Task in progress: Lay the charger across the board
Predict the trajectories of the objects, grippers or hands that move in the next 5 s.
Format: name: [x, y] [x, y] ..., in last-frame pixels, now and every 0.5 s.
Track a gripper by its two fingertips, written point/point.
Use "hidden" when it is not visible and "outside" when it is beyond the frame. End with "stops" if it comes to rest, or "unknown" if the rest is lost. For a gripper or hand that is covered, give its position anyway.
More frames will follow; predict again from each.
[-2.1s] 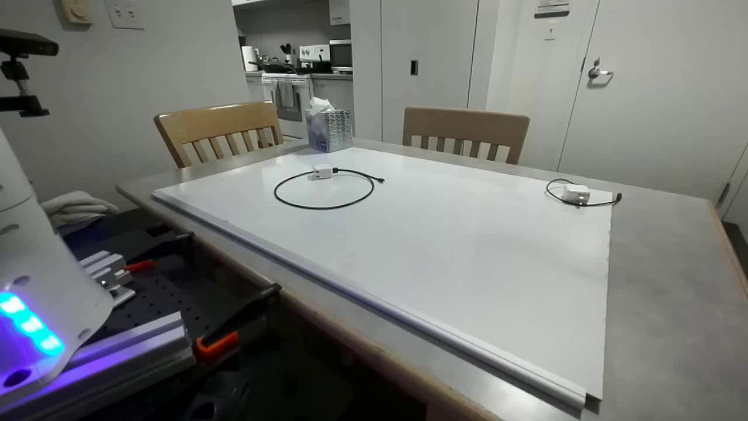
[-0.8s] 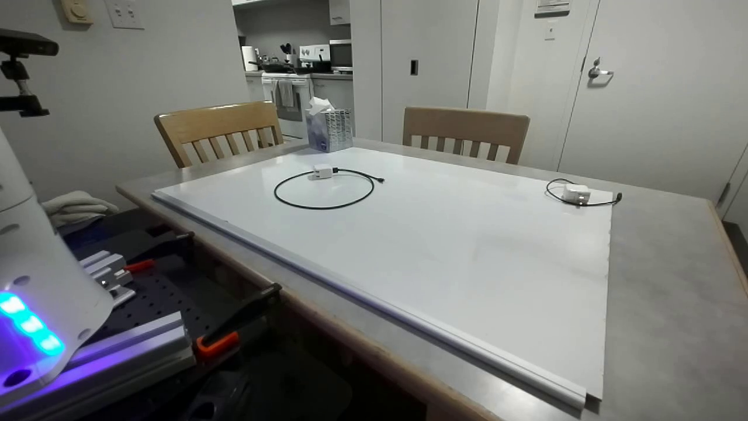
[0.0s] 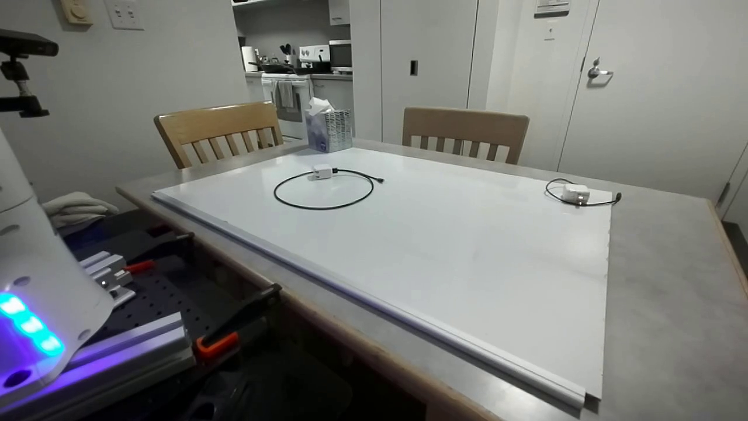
gripper: outside/[246, 1] outside/[263, 1] outside outside outside/[268, 0] [288, 7]/[265, 14] [288, 9]/[264, 18] [300, 33]/[281, 35] [316, 66]/[306, 59] [317, 68]/[306, 61] [312, 95]/[301, 89]

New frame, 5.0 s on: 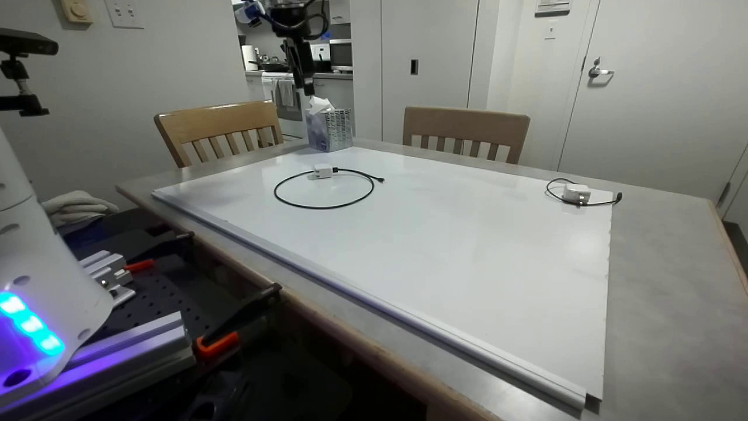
white charger brick: [323, 172] [323, 172] [323, 172] [323, 172] [323, 172] [323, 172] [323, 172] [323, 172] [323, 172] [328, 168] [343, 157]
gripper: [312, 95]/[301, 89] [319, 116]/[309, 109] [320, 137]/[311, 130] [319, 155]/[311, 147] [325, 157]/[314, 148] [330, 166]/[318, 157] [329, 170]/[318, 161] [328, 172]/[319, 163] [326, 176]/[318, 167] [326, 175]/[320, 169] [342, 163]/[337, 157]

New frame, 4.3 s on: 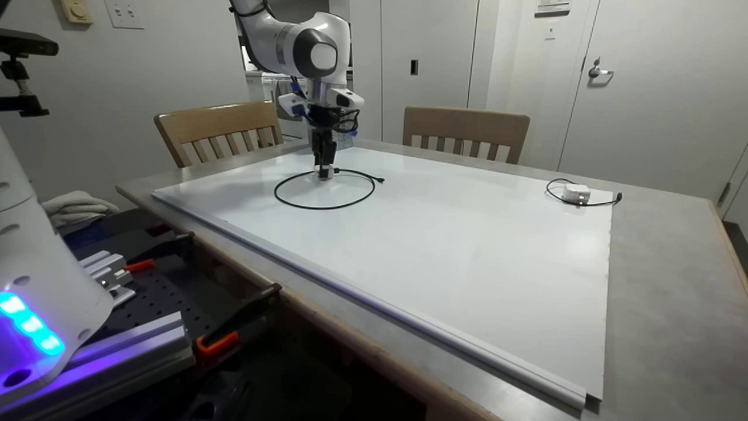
white charger brick: [324, 172] [338, 161] [352, 150] [368, 142] [394, 147] [417, 152] [446, 159] [459, 166] [473, 181] [472, 189] [471, 195]
black charger cable: [330, 188] [335, 186] [340, 183] [347, 182] [357, 185] [366, 187] [378, 192] [383, 196] [382, 204] [375, 206] [369, 207]
gripper: [325, 176]/[320, 170] [332, 169]/[327, 163] [363, 151]/[362, 144] [365, 149]/[364, 141] [402, 155]/[407, 147] [412, 158]/[419, 150] [439, 165]/[450, 157] [449, 171]/[462, 163] [460, 186]/[480, 178] [464, 190]/[486, 183] [458, 196]/[482, 192]

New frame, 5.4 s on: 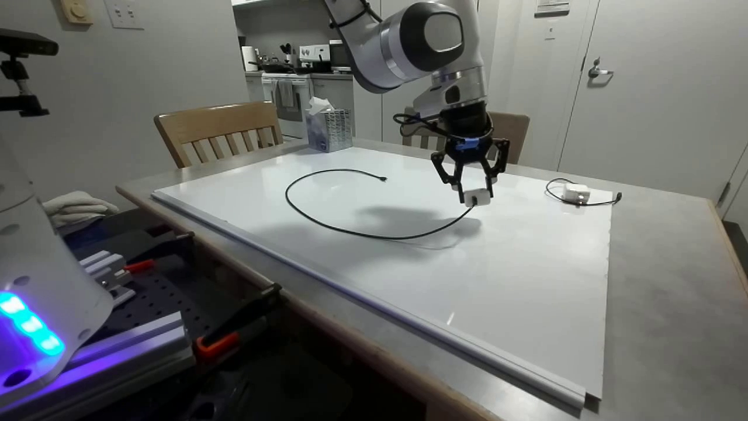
white charger brick: [476, 198] [471, 203] [466, 209] [463, 212] [470, 213] [491, 225] [510, 242] [510, 247] stops
black charger cable: [370, 207] [363, 207] [356, 207] [352, 207] [353, 206] [361, 208] [369, 213] stops
gripper: [464, 199]/[488, 194] [455, 211]/[479, 212] [456, 209]/[479, 212] [455, 208]/[476, 214] [463, 208]/[482, 217] [487, 212]/[498, 226] [513, 242]/[525, 258] [495, 248]/[517, 277] [461, 218]/[486, 239] [428, 198]/[460, 209] [403, 189]/[443, 196]

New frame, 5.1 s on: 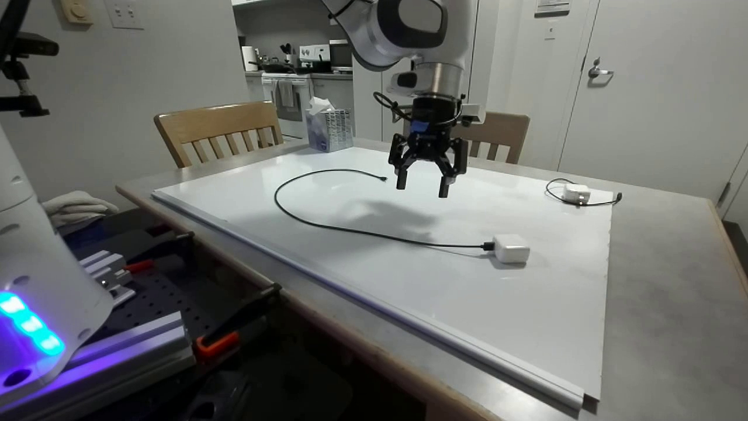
gripper: [403, 189]/[443, 195] [402, 188]/[442, 194] [384, 189]/[426, 187] [380, 193]/[420, 186] [381, 192]/[420, 185] [371, 187]/[405, 179] [373, 178]/[398, 167] [373, 178]/[398, 167] [371, 180]/[397, 171] [371, 184]/[397, 178] [371, 182]/[397, 179]

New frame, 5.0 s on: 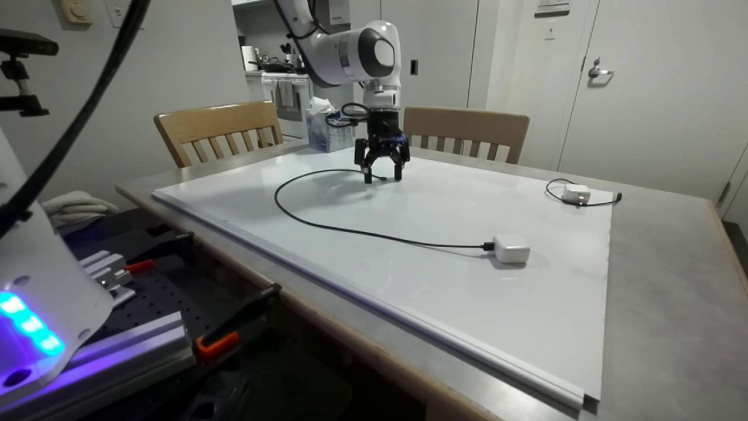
black charger cable: [368, 215] [368, 215] [368, 214] [368, 214] [368, 214] [368, 214] [365, 214] [359, 213] [355, 213] [350, 212] [347, 212]
gripper: [371, 182]/[397, 179] [369, 180]/[394, 176] [377, 179]/[393, 176] [388, 177]/[391, 176] [387, 175]/[389, 175] [388, 174]/[389, 173] [379, 172]/[380, 171] [366, 168]/[367, 168] [357, 166]/[357, 165] [347, 163]/[346, 162] [333, 160]/[333, 160]

